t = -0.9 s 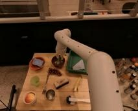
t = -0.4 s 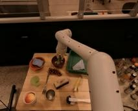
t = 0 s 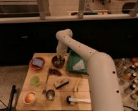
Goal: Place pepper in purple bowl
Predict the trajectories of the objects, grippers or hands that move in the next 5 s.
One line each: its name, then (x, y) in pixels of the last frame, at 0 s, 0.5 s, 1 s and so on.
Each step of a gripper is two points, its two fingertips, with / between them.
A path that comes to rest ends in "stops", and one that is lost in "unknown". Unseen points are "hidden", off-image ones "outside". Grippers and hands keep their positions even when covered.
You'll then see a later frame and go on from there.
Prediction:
robot gripper: (58, 59)/(62, 59) (59, 59)/(63, 59) (58, 59)/(62, 59) (52, 58)/(66, 60) (51, 57)/(67, 60) stops

